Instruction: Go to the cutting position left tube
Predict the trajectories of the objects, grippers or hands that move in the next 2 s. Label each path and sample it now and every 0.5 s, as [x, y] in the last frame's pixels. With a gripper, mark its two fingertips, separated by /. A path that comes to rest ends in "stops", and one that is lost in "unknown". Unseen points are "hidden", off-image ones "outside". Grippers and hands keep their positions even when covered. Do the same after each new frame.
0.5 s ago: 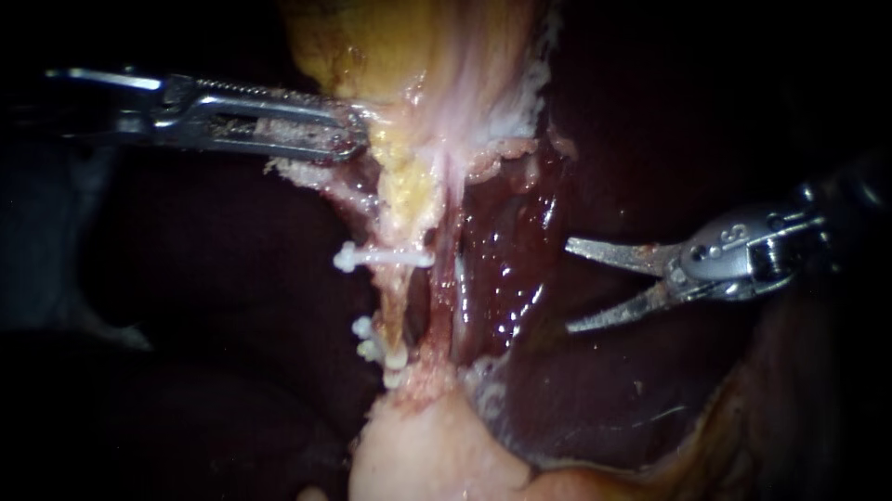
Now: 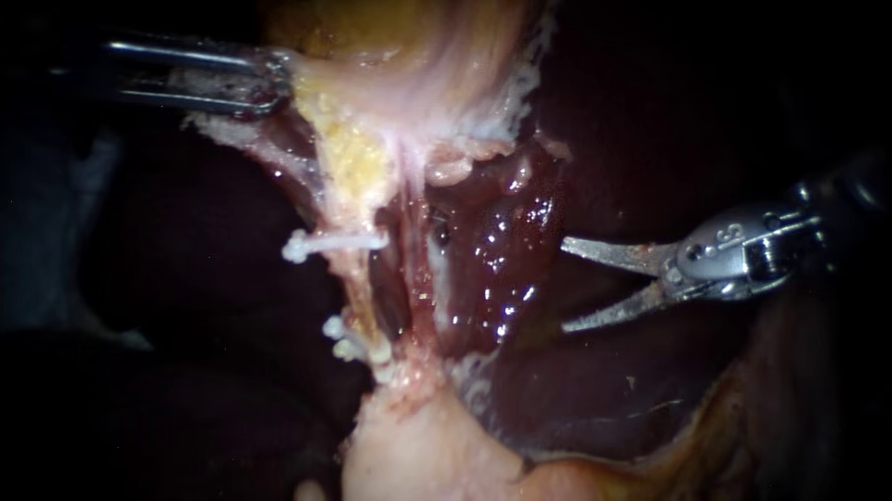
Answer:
right gripper: [562, 244]/[562, 327] [464, 267]/[463, 359] [387, 278]/[383, 362] [369, 257]/[369, 330] [307, 285]/[315, 359]

